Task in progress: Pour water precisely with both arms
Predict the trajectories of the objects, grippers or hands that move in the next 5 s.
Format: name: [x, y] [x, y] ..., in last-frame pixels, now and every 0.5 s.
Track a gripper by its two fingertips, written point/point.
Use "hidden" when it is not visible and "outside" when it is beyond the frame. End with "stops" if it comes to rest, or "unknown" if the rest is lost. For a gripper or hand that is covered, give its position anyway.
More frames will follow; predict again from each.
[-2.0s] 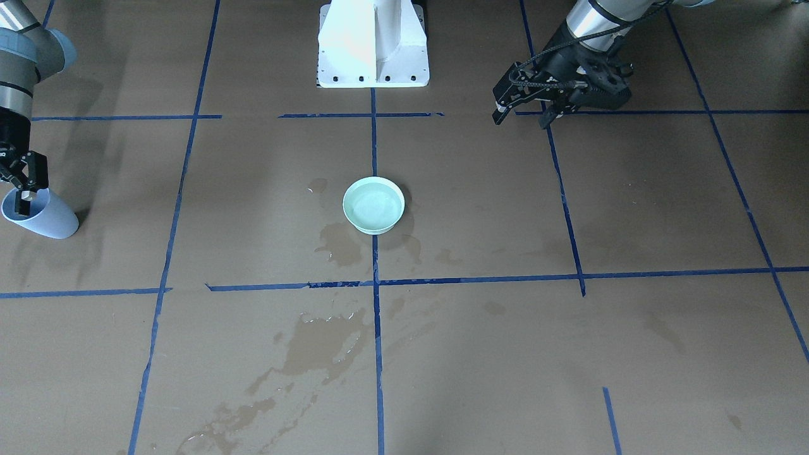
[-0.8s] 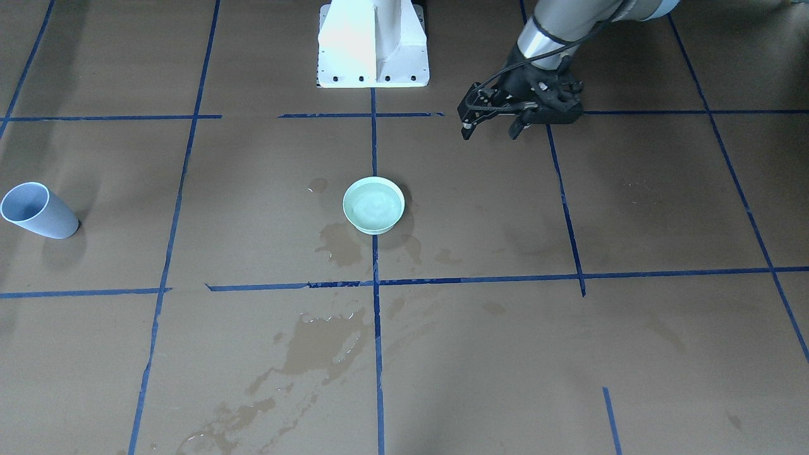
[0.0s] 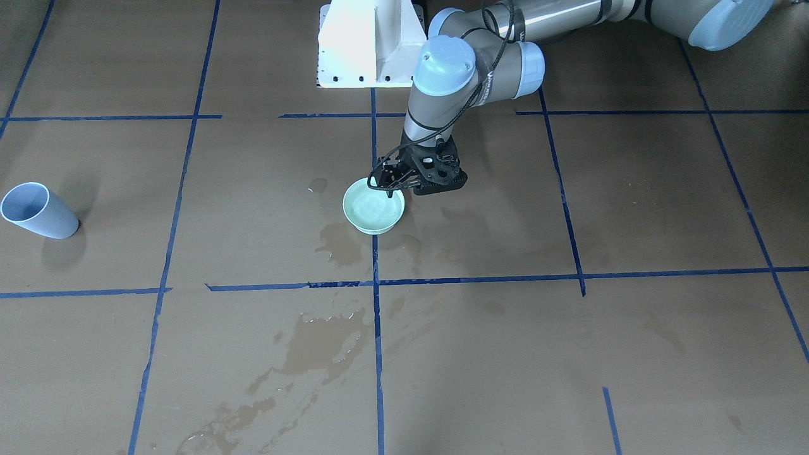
pale green bowl with water: [374, 205] [374, 205] [374, 205] [375, 205] [377, 204] [380, 204] [399, 199] [431, 190] [496, 191] [539, 190] [580, 190]
robot's left gripper: [429, 186]/[389, 193] [421, 195]/[388, 201] [416, 195]/[387, 200] [408, 196]/[388, 199] [397, 199]/[395, 199] [400, 202]/[399, 202] [425, 196]/[424, 197] [464, 191]/[463, 191] [515, 193]/[513, 193] [564, 191]/[562, 191] [604, 191]/[603, 191]

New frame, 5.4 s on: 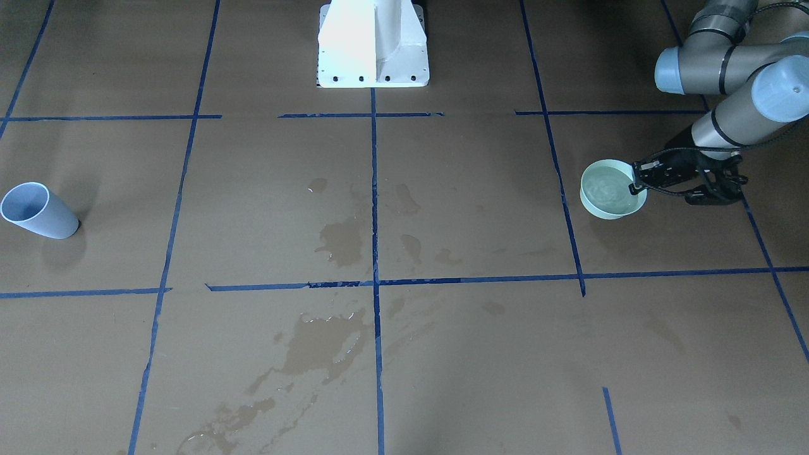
pale green bowl with water: [613, 190] [628, 193] [644, 195] [659, 198] [664, 199] stops
robot's left gripper: [628, 192]/[627, 192] [652, 195]/[651, 195] [664, 201]/[663, 201] [674, 202]/[673, 202] [678, 203]/[677, 203] [681, 204]/[678, 204] [697, 201]/[674, 199] [721, 202]/[693, 199] [763, 197]/[732, 192] [786, 194]/[753, 189] outside/[786, 186]

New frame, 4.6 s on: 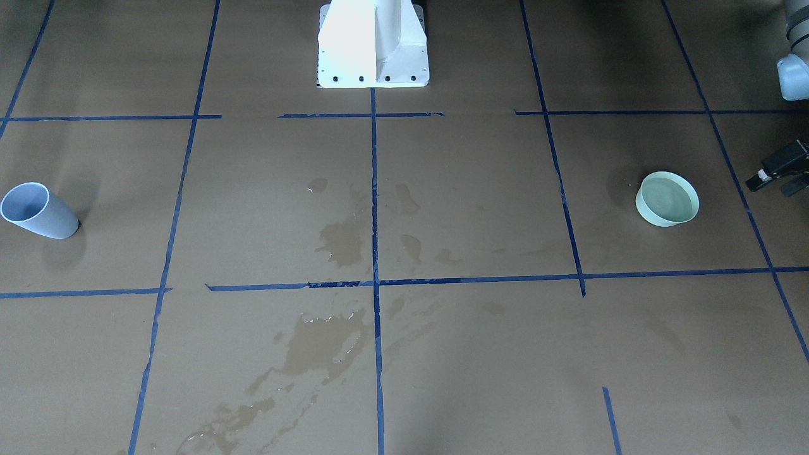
robot's left gripper: [789, 195]/[756, 190] outside/[791, 184] outside outside outside outside outside outside outside/[802, 104] stops

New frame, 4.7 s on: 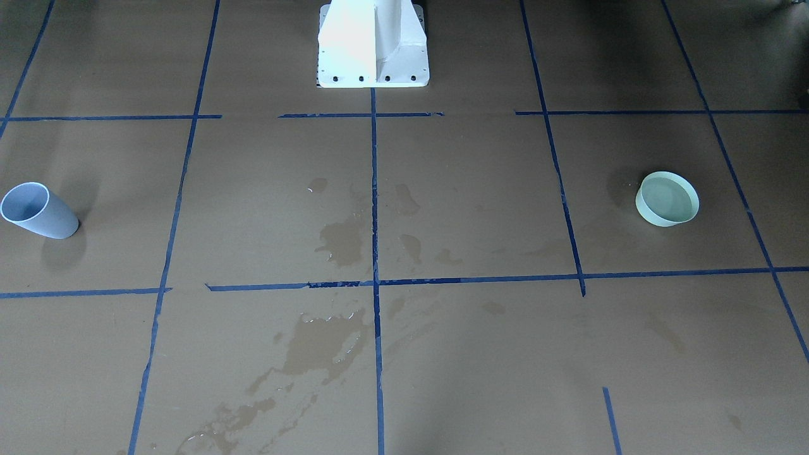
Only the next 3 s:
robot's left gripper: outside/[800, 106] outside/[801, 109] outside/[802, 110] outside/[801, 109] outside/[804, 115] outside/[806, 121] outside/[808, 126]

